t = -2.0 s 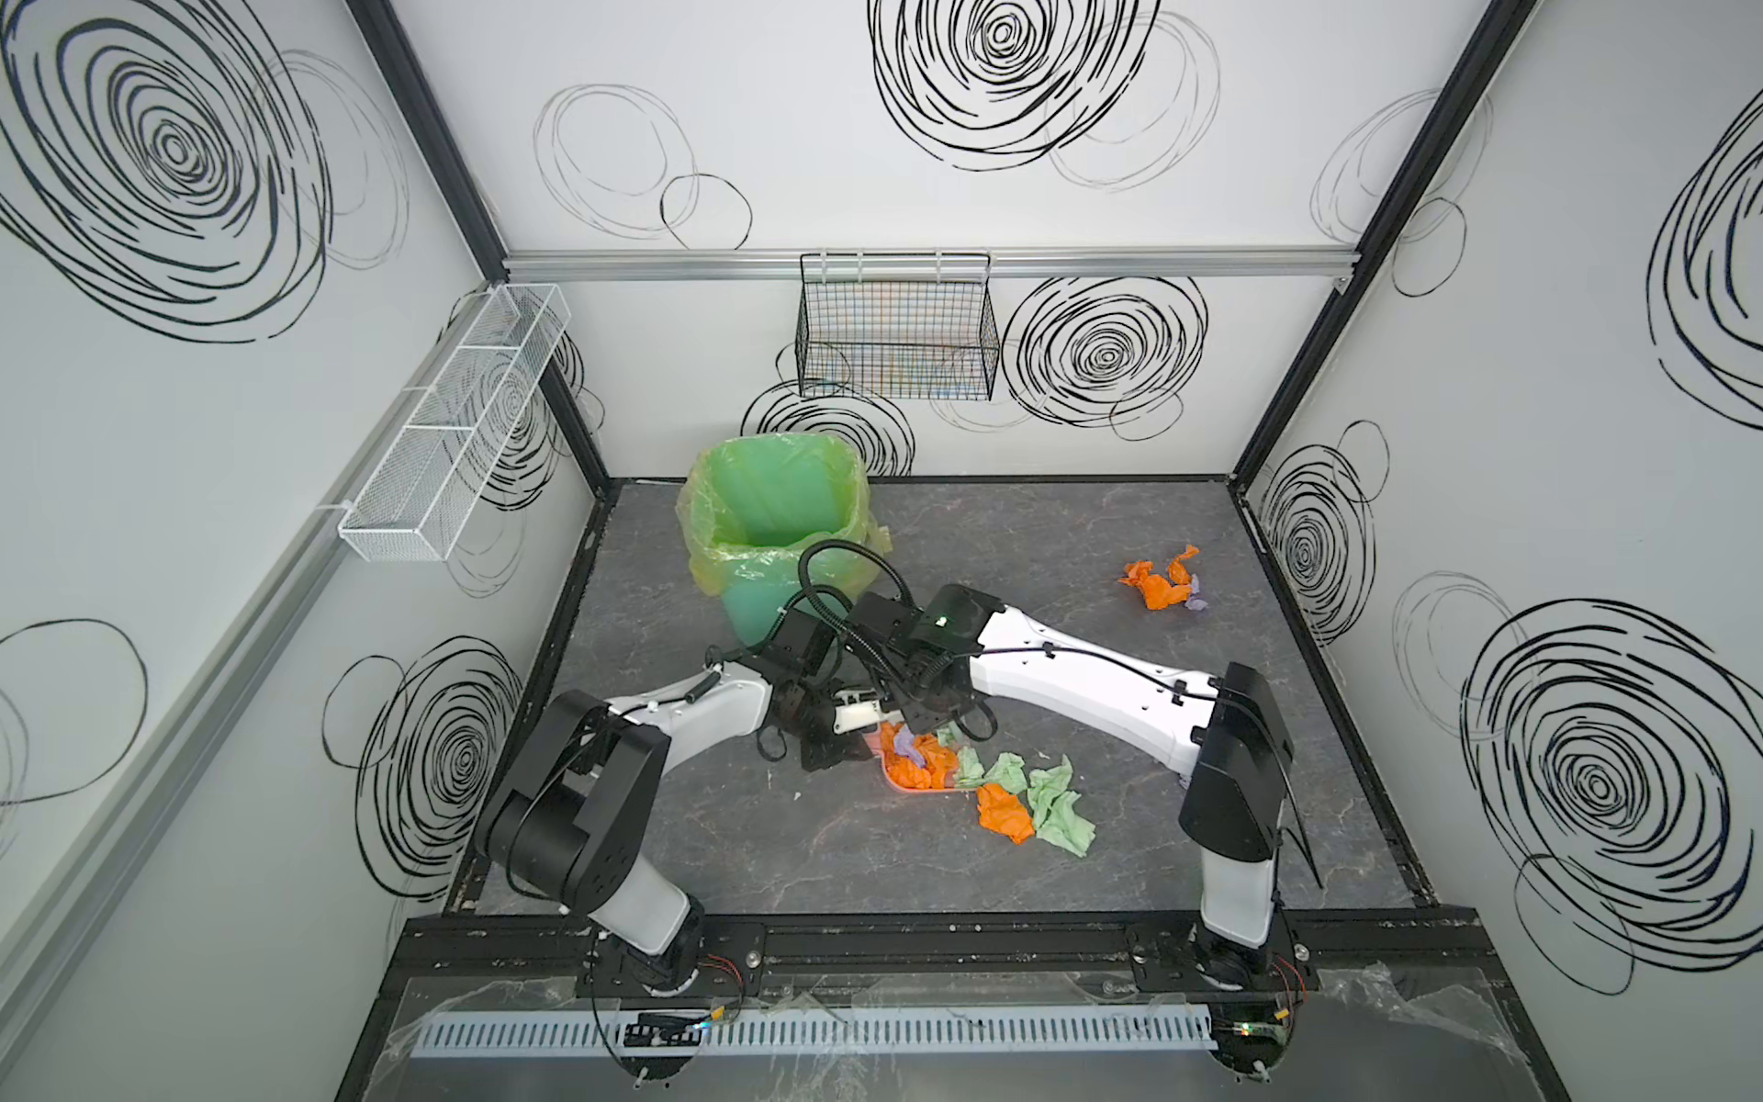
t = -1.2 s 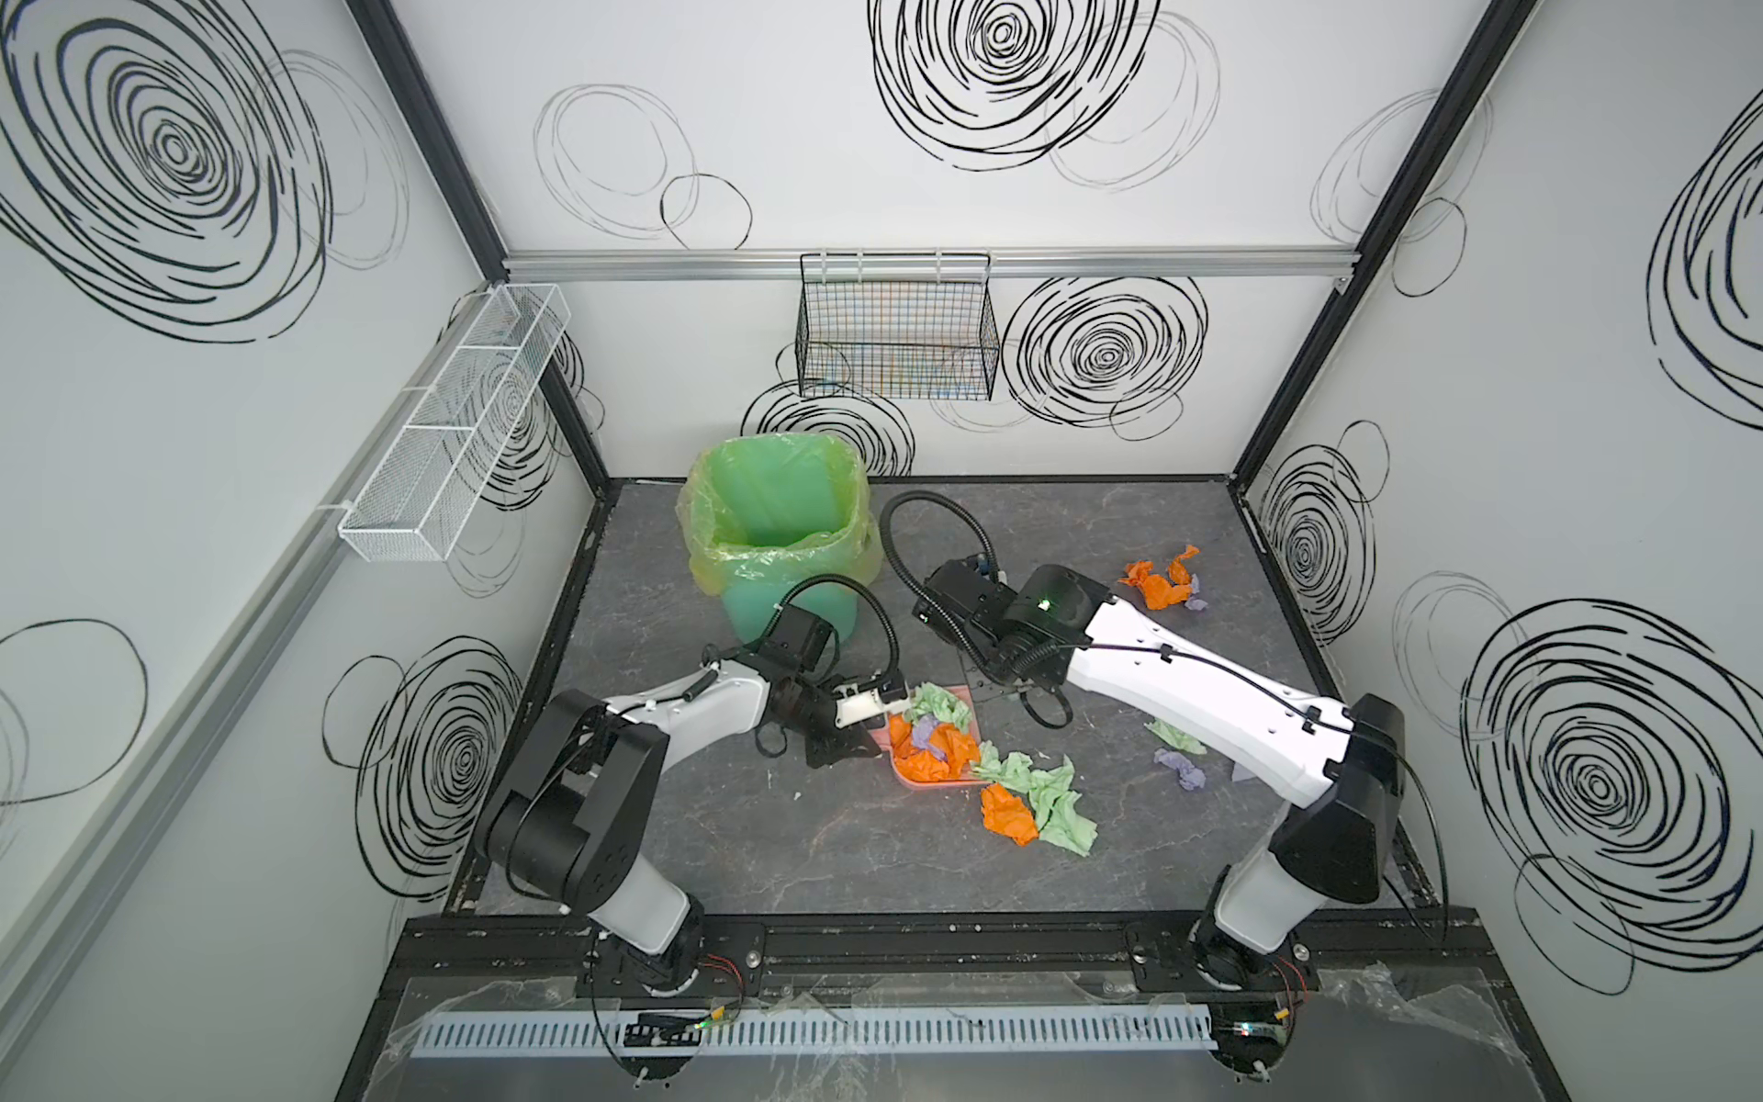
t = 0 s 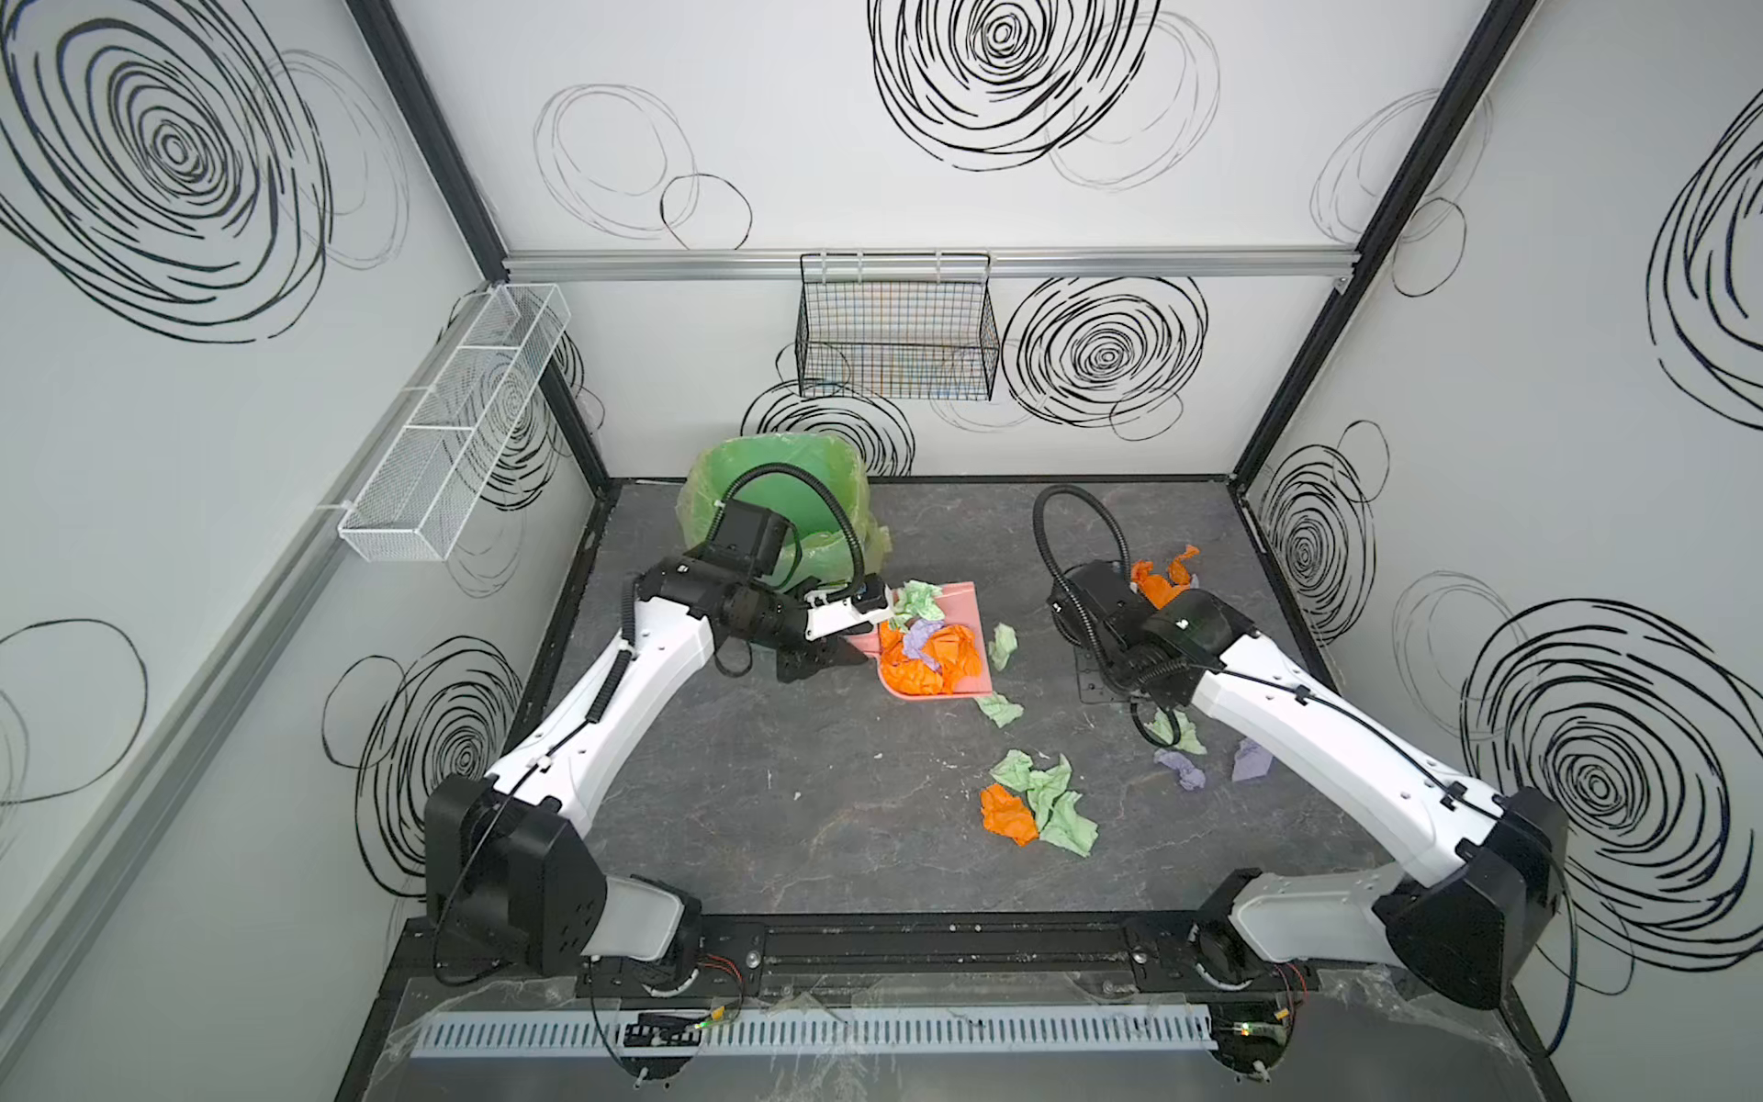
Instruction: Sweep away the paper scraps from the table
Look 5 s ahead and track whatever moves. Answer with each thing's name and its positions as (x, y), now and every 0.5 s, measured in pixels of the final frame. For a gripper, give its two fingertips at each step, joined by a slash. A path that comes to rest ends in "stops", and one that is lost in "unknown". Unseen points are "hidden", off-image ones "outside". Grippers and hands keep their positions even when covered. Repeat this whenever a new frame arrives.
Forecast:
pink dustpan: (926, 639) (895, 587) (843, 543) (795, 476) (752, 472) (736, 445) (729, 411) (766, 471) (828, 595) (857, 656) (867, 690)
green hand brush: (1091, 680) (1091, 680) (1088, 686) (1084, 693) (1083, 694) (1080, 690) (1040, 693) (1022, 736) (1053, 805) (1064, 779) (1088, 689)
large orange paper scrap: (928, 661) (898, 606) (843, 562) (797, 498) (761, 500) hidden hidden hidden hidden hidden hidden
orange paper scrap: (1005, 813) (1005, 813) (1005, 813) (1005, 813) (1005, 813) (1005, 813) (1005, 813) (1005, 813) (1005, 813) (1004, 785) (1003, 765)
green paper scrap: (917, 603) (887, 551) (835, 512) (786, 453) (761, 458) hidden hidden hidden hidden hidden hidden
green paper scrap: (1011, 771) (1011, 771) (1011, 771) (1011, 771) (1011, 771) (1011, 771) (1011, 771) (1011, 771) (1011, 771) (1013, 745) (1012, 725)
green paper scrap: (1066, 826) (1066, 826) (1066, 826) (1066, 826) (1066, 826) (1066, 826) (1066, 826) (1066, 826) (1066, 826) (1071, 803) (1073, 783)
purple paper scrap: (920, 636) (890, 587) (837, 545) (794, 486) (765, 489) hidden hidden hidden hidden hidden hidden
left gripper: (862, 636)/(862, 653) (829, 579)/(829, 595) (780, 537)/(780, 554) (734, 475)/(736, 492) (707, 467)/(707, 484) (700, 458)/(700, 474) (684, 438)/(686, 456) (709, 492)/(711, 511) (762, 599)/(762, 618) (789, 661)/(789, 679) (801, 693)/(801, 710)
right gripper: (1088, 669)/(1105, 669) (1088, 669)/(1105, 669) (1085, 675)/(1102, 675) (1081, 682)/(1097, 682) (1080, 683)/(1096, 683) (1077, 679)/(1094, 679) (1057, 690)/(1066, 698) (1056, 737)/(1058, 755) (1089, 803)/(1089, 822) (1088, 776)/(1089, 796) (1107, 691)/(1109, 710)

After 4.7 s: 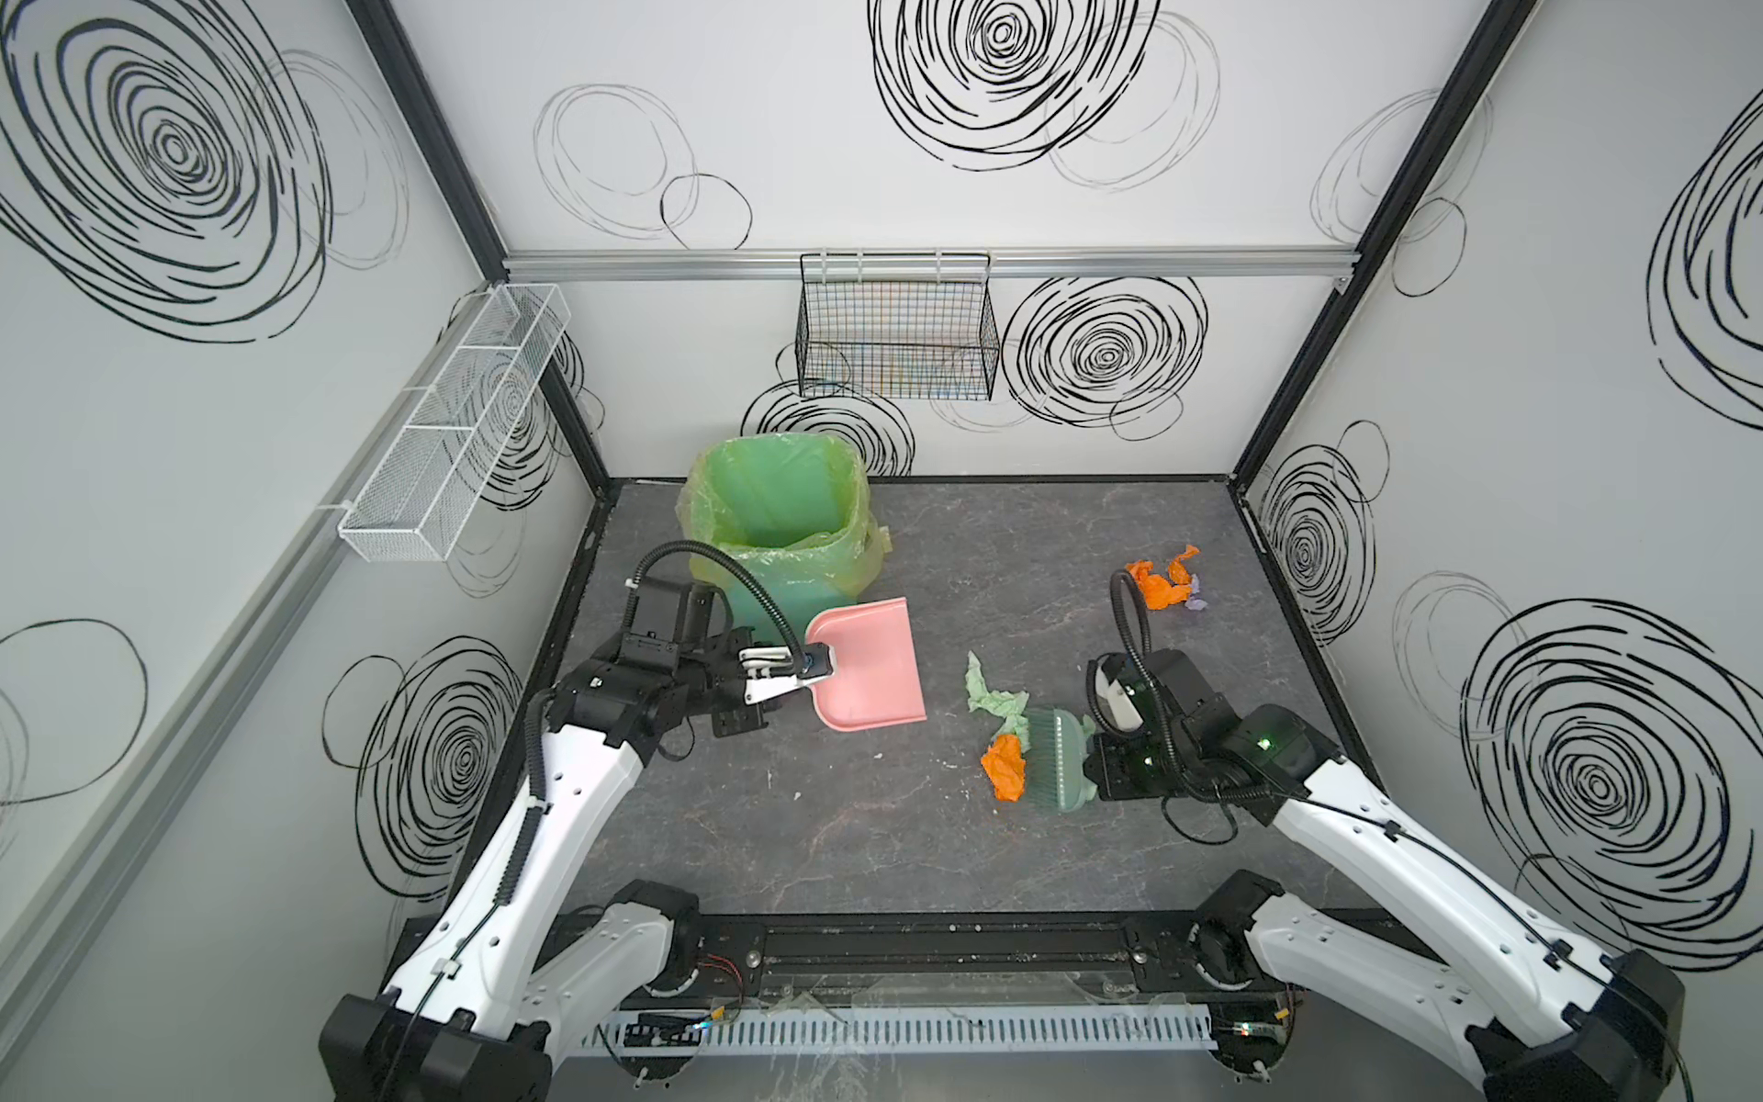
pink dustpan: (862, 667) (871, 706) (875, 733) (876, 747) (874, 743) (871, 737) (872, 738) (875, 710) (885, 685) stops
green hand brush: (1066, 760) (1103, 641) hidden hidden hidden hidden hidden hidden (1226, 719) hidden hidden
orange paper scrap: (1165, 584) (1165, 584) (1165, 584) (1164, 588) (1163, 595) hidden hidden (1071, 694) stops
small orange paper scrap: (1143, 576) (1143, 576) (1143, 576) (1143, 576) hidden hidden hidden (1033, 670) stops
small purple paper scrap: (1193, 595) hidden hidden (1193, 595) hidden hidden (1121, 709) stops
left gripper: (793, 672)/(793, 689) (806, 707)/(806, 724) (811, 731)/(811, 748) (813, 744)/(813, 760) (810, 743)/(810, 759) (809, 740)/(809, 757) (813, 738)/(813, 755) (821, 703)/(821, 720) (832, 677)/(832, 693) stops
right gripper: (1085, 758)/(1088, 777) (1122, 647)/(1123, 666) (1152, 576)/(1161, 586) (1155, 557)/(1171, 557) (1112, 601)/(1128, 594) (1068, 656)/(1084, 647) (1062, 685)/(1079, 676) (1112, 641)/(1128, 637) (1185, 691)/(1202, 690) (1218, 705)/(1234, 705) (1244, 709)/(1261, 709)

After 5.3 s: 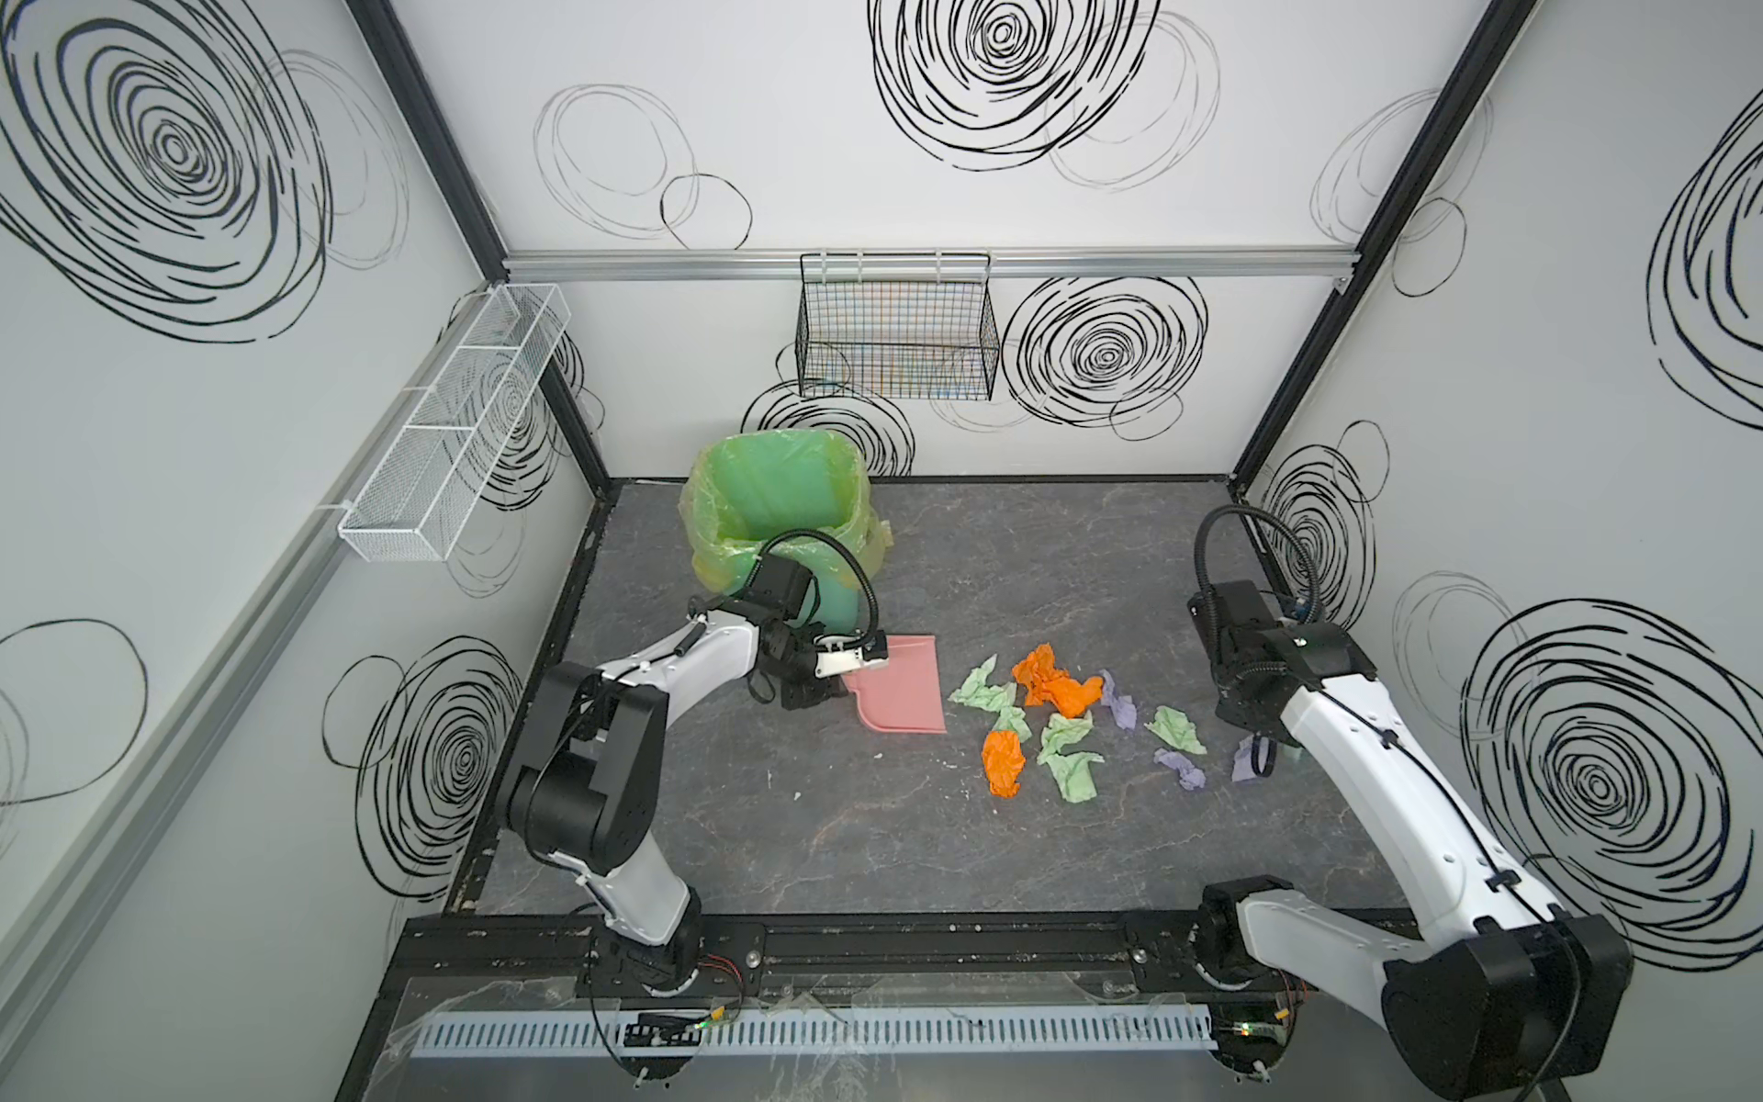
pink dustpan: (895, 683) (895, 675) (887, 670) (891, 674) (900, 677) (904, 678) (904, 680) (917, 692) (937, 703) (945, 703) (953, 697)
green hand brush: hidden (1259, 749) (1232, 751) (1193, 739) (1131, 713) (1074, 708) (1080, 692) (1096, 692) (1030, 700) (995, 700) (992, 691)
orange paper scrap: (1003, 763) (1003, 763) (1003, 763) (1002, 763) (1000, 763) (989, 769) (989, 769) (992, 771) (1000, 785) (997, 804) (997, 804)
orange paper scrap: (1072, 694) (1072, 694) (1072, 694) (1062, 693) (1037, 689) (1005, 678) (1005, 678) (1008, 675) (972, 689) (942, 691) (950, 664)
small orange paper scrap: (1033, 669) (1033, 669) (1033, 669) (1031, 668) (1025, 664) (986, 650) (986, 650) (992, 650) (967, 658) hidden (953, 636)
green paper scrap: (983, 689) (983, 689) (983, 689) (983, 688) (981, 686) (959, 680) (959, 680) (961, 680) (948, 708) (926, 714) (939, 697)
green paper scrap: (1011, 722) (1011, 722) (1011, 722) (1009, 721) (1006, 719) (972, 725) (972, 725) (978, 725) (986, 727) (956, 727) (950, 719)
green paper scrap: (1063, 730) (1063, 730) (1063, 730) (1057, 732) (1042, 735) (1011, 733) (1011, 733) (1014, 733) (1017, 744) (1017, 752) (1025, 736)
green paper scrap: (1176, 730) (1176, 730) (1173, 730) hidden hidden (1030, 703) (1033, 694) (1036, 694) hidden hidden hidden
purple paper scrap: (1182, 769) (1182, 769) (1180, 768) (1151, 758) (1089, 737) (1039, 733) (1039, 733) (1041, 733) (1041, 744) (1027, 733) (1022, 716)
purple paper scrap: (1251, 758) (1251, 758) (1248, 746) (1240, 741) hidden (1052, 714) (1055, 708) (1061, 705) hidden hidden (981, 708)
left gripper: (843, 672)/(843, 689) (840, 664)/(840, 680) (833, 659)/(833, 676) (838, 663)/(838, 679) (848, 666)/(848, 683) (851, 667)/(851, 683) (851, 667)/(851, 683) (865, 678)/(862, 694) (884, 683)/(882, 700) stops
right gripper: (1262, 714)/(1278, 714) (1242, 736)/(1259, 736) (1213, 734)/(1230, 734) (1172, 723)/(1189, 723) (1114, 704)/(1131, 704) (1063, 694)/(1080, 694) (1069, 680)/(1085, 680) (1080, 680)/(1096, 680) (1019, 689)/(1036, 689) (983, 691)/(1000, 691) (984, 683)/(1000, 683)

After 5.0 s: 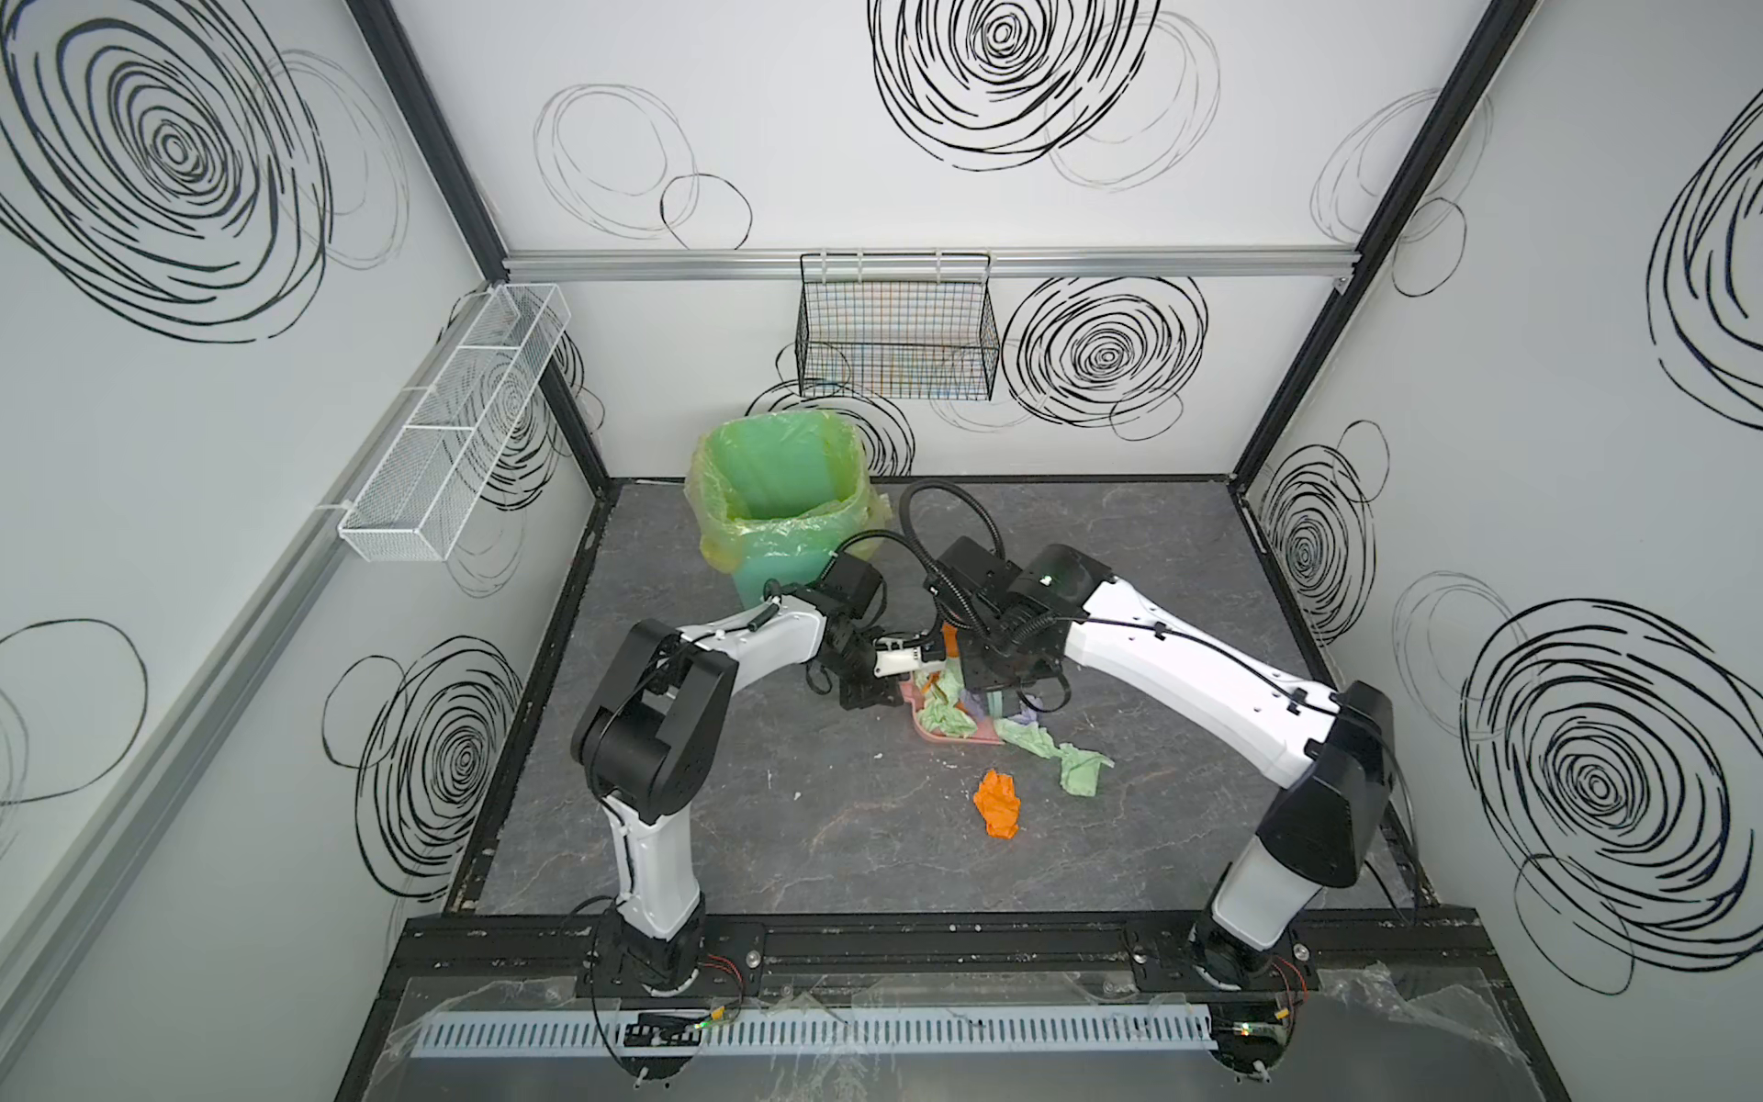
pink dustpan: (953, 697) (959, 689) (961, 667) (936, 641) (902, 609) (861, 578) (810, 518) (757, 463) (753, 458) (744, 439) (730, 445)
green hand brush: (992, 692) (1058, 653) (1110, 658) (1117, 646) (1104, 653) (1096, 661) (1096, 671) (1096, 677) (1096, 684) (1085, 670) (1028, 592)
orange paper scrap: (950, 664) (950, 658) (948, 642) (915, 613) (877, 579) (836, 542) (785, 483) (746, 427) (782, 433) (813, 501) (815, 501)
small orange paper scrap: (953, 636) (959, 625) (961, 614) (930, 585) (922, 579) (959, 628) stops
green paper scrap: (939, 697) (961, 678) (961, 653) (938, 621) (901, 590) (858, 559) (809, 499) (764, 448) (786, 460) (824, 479) hidden
green paper scrap: (950, 719) (948, 708) (945, 689) (916, 664) (880, 635) (839, 606) (791, 545) (748, 490) (755, 488) hidden hidden
green paper scrap: hidden (964, 711) (964, 697) (941, 675) (905, 648) (867, 619) (821, 556) (777, 498) (780, 496) hidden hidden
purple paper scrap: (981, 708) (983, 705) (983, 689) (962, 659) (930, 631) (892, 599) (844, 538) (794, 487) (799, 493) hidden hidden
left gripper: (898, 680)/(895, 697) (906, 675)/(906, 692) (901, 658)/(901, 675) (871, 633)/(871, 650) (832, 604)/(833, 621) (789, 576)/(792, 593) (740, 522)/(743, 538) (694, 468)/(699, 485) (706, 456)/(709, 473) (703, 457)/(704, 473) (664, 480)/(668, 499)
right gripper: (983, 683)/(1000, 683) (1052, 650)/(1069, 650) (1105, 664)/(1121, 664) (1109, 653)/(1125, 653) (1096, 655)/(1112, 655) (1089, 661)/(1105, 661) (1091, 671)/(1107, 671) (1091, 679)/(1107, 679) (1091, 687)/(1107, 687) (1083, 673)/(1097, 675) (1044, 594)/(1044, 606)

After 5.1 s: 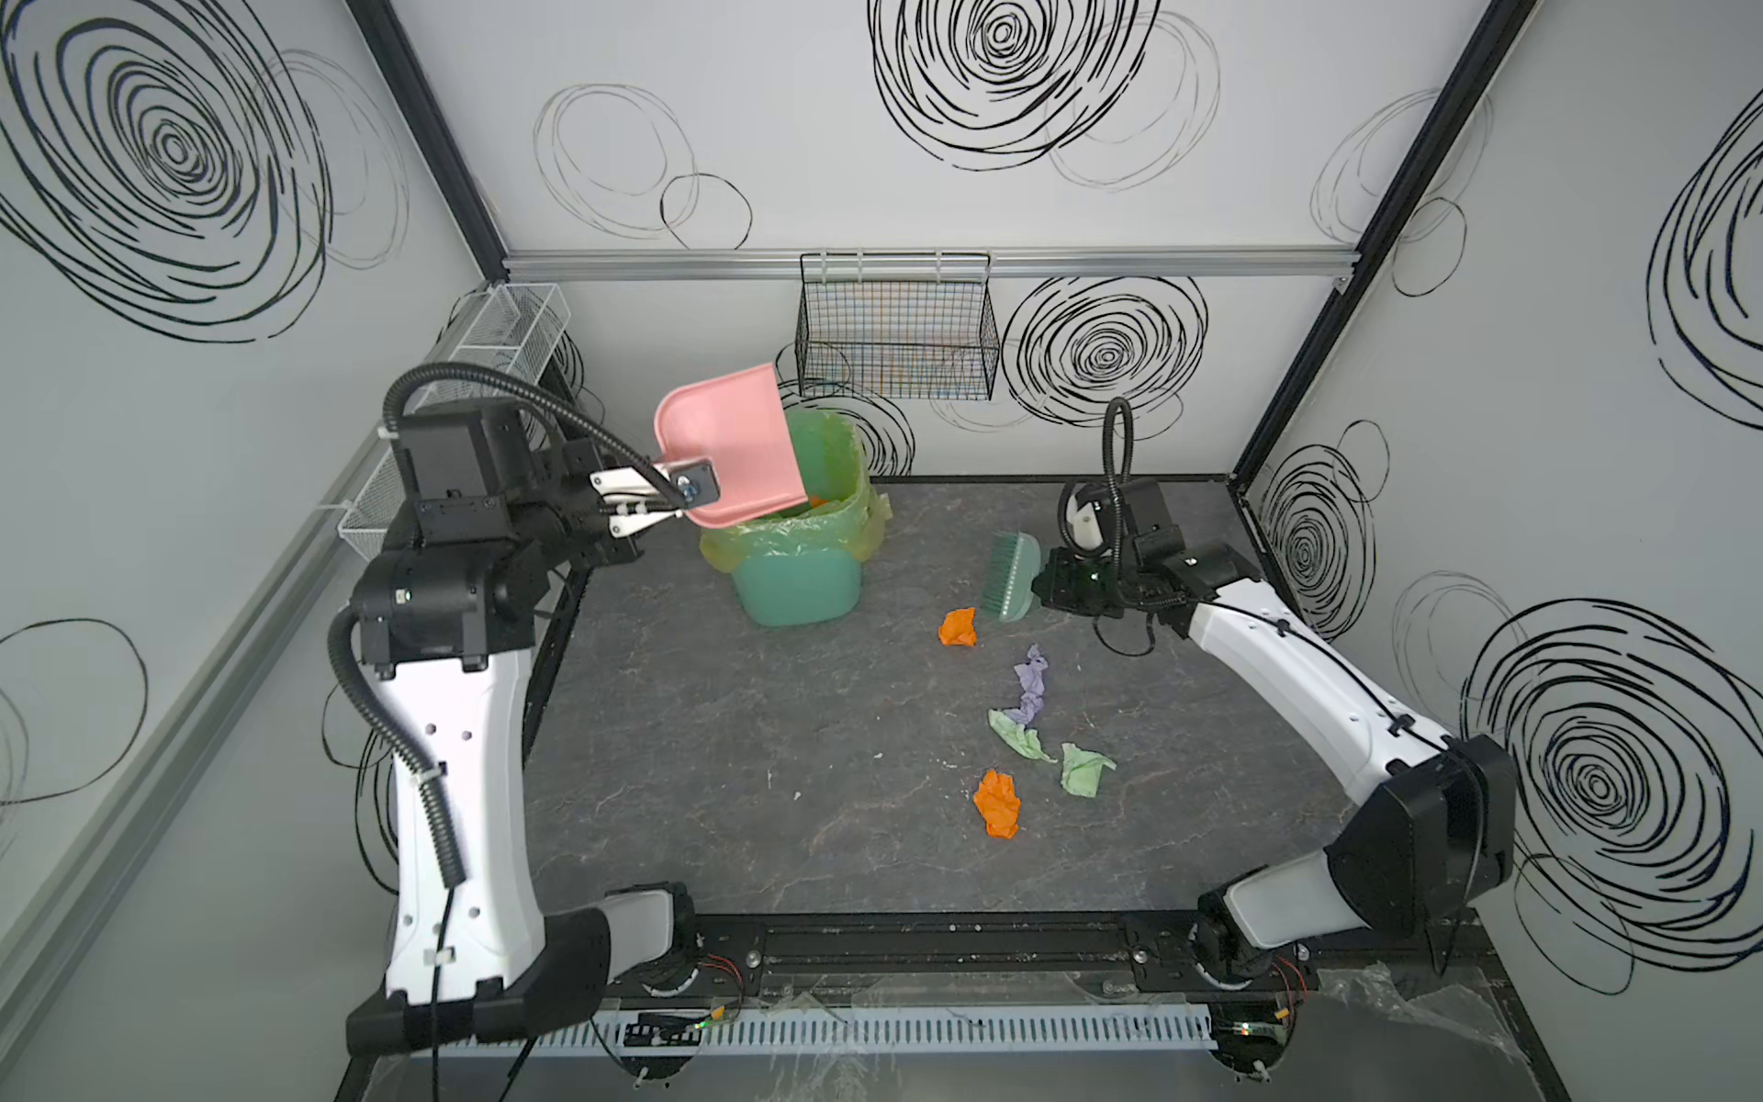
pink dustpan: (727, 446) (840, 675) (861, 675) (860, 671) (848, 671) (842, 678) (842, 689) (863, 731) (881, 741) (890, 728) (893, 725)
green hand brush: (1017, 576) (956, 581) (1005, 620) (1009, 650) (995, 739) (1024, 761) (1030, 728) (1027, 673) (1122, 642) (1147, 717) (1123, 751)
orange paper scrap: (997, 804) (997, 804) (997, 804) (997, 804) (996, 805) (991, 803) (989, 767) (994, 734) stops
small orange paper scrap: (959, 628) (959, 628) (992, 657) stops
left gripper: (656, 485)/(661, 504) (771, 680)/(774, 700) (795, 683)/(797, 700) (795, 680)/(798, 697) (785, 682)/(788, 699) (778, 689)/(781, 706) (778, 699)/(781, 715) (802, 732)/(802, 748) (827, 741)/(827, 757) (838, 728)/(838, 745) (840, 726)/(840, 742)
right gripper: (1036, 579)/(1033, 592) (975, 579)/(972, 592) (1029, 620)/(1027, 634) (1041, 648)/(1039, 663) (1029, 727)/(1030, 744) (1051, 746)/(1053, 762) (1051, 715)/(1054, 731) (1050, 664)/(1052, 680) (1118, 638)/(1131, 642) (1133, 713)/(1150, 713) (1110, 744)/(1127, 744)

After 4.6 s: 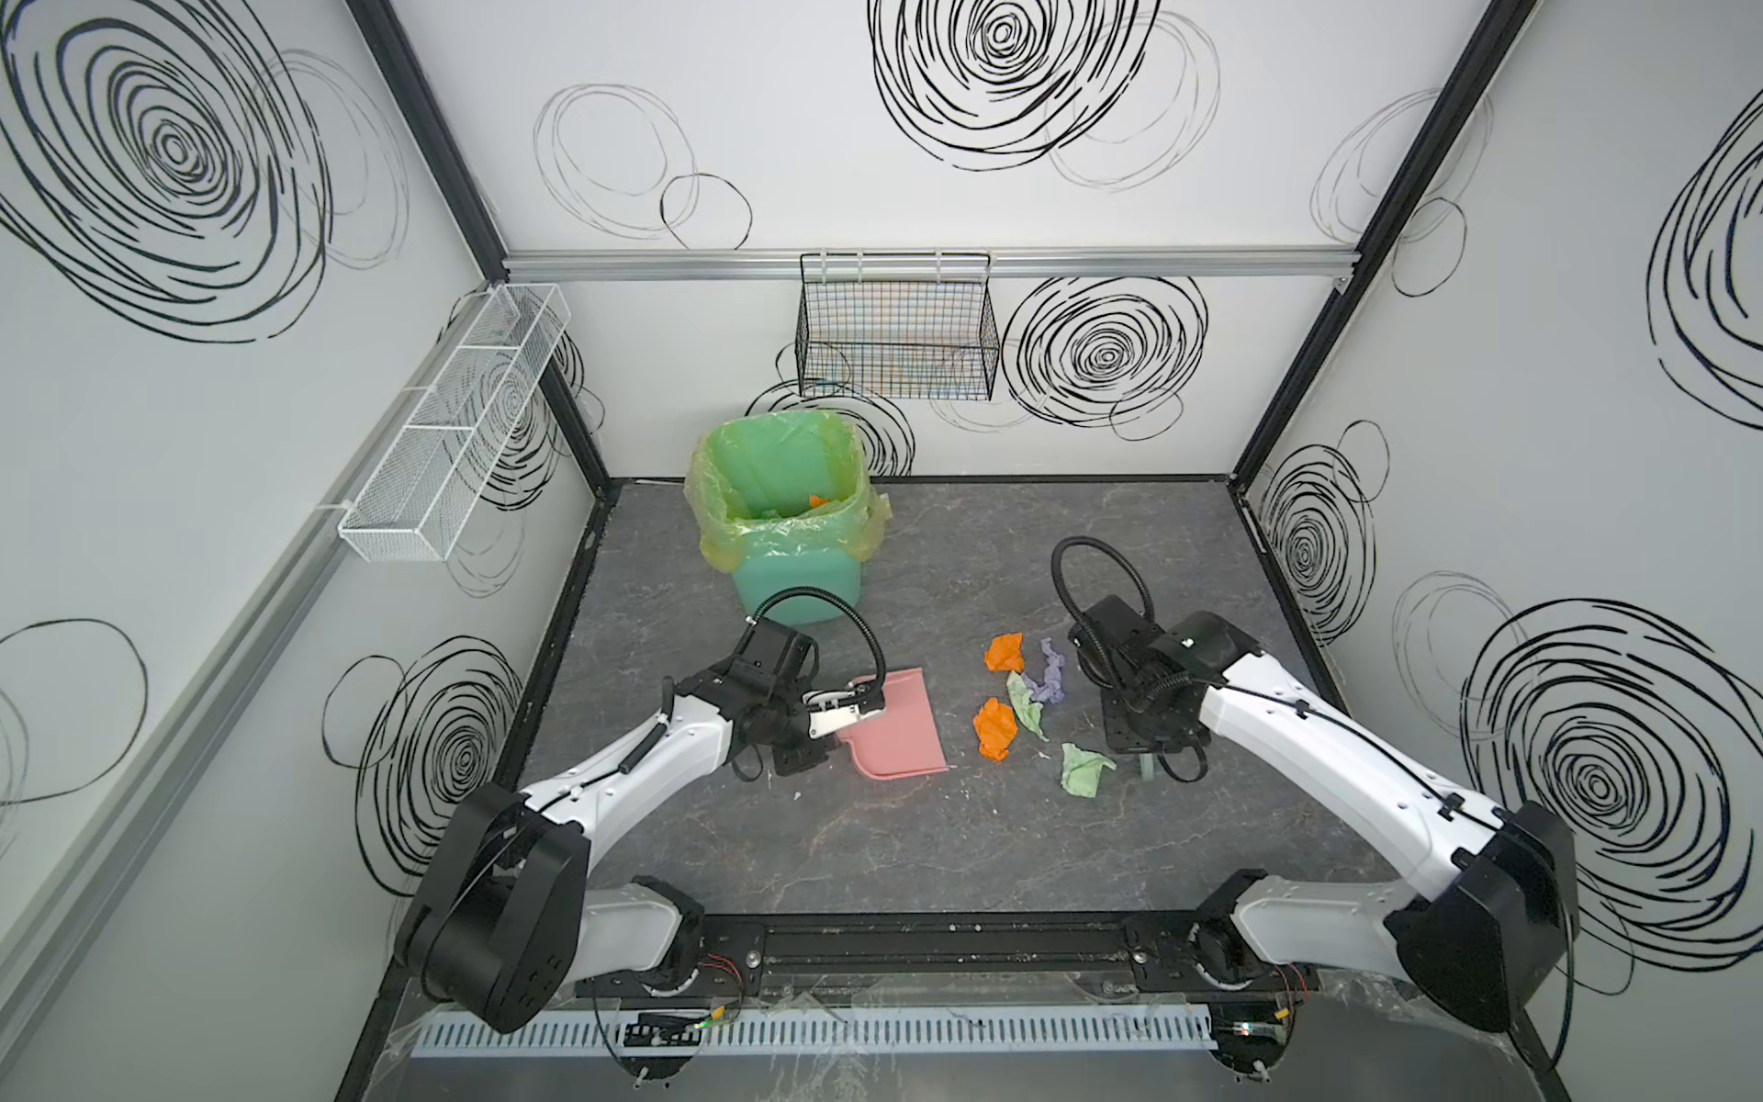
green hand brush: (1143, 747) (1116, 752) (1088, 758) (1062, 722) (1072, 714) hidden (1073, 652) (1040, 672) (983, 708) (966, 711) (955, 707)
orange paper scrap: (995, 730) (995, 730) (995, 730) (971, 721) (964, 719) (964, 719) (964, 719) (959, 723) (932, 745) (916, 756) (903, 765)
small orange paper scrap: (1005, 653) (1005, 653) (1005, 653) (1003, 639) (1003, 639) (1003, 639) (1003, 639) hidden (945, 686) hidden (906, 692)
green paper scrap: (1025, 703) (1025, 703) (1025, 703) (1002, 683) (1000, 683) (1000, 683) (999, 685) (990, 700) (966, 741) (949, 753) (936, 760)
green paper scrap: (1083, 771) (1069, 766) (1055, 760) (1011, 742) (1003, 744) (1003, 744) (1003, 744) (1000, 748) (990, 765) (974, 767) (955, 768)
purple paper scrap: (1050, 672) (1048, 675) (1047, 678) (1037, 673) (1039, 669) (1039, 670) (1036, 676) (1021, 694) (989, 729) (965, 734) (945, 735)
small purple paper scrap: (1050, 656) (1047, 657) (1044, 658) (1049, 659) (1052, 656) (1052, 659) (1052, 664) hidden hidden hidden (928, 719)
left gripper: (840, 725)/(840, 741) (840, 726)/(840, 742) (840, 727)/(840, 744) (839, 730)/(839, 746) (837, 734)/(837, 750) (839, 735)/(840, 751) (845, 738)/(848, 754) (852, 752)/(855, 769) stops
right gripper: (1129, 741)/(1146, 741) (1103, 745)/(1120, 745) (1077, 749)/(1094, 749) (1055, 716)/(1071, 721) (1083, 674)/(1099, 676) (1092, 629)/(1107, 627) (1055, 647)/(1069, 639) (1020, 672)/(1034, 663) (971, 708)/(985, 700) (957, 712)/(972, 703) (948, 709)/(964, 701)

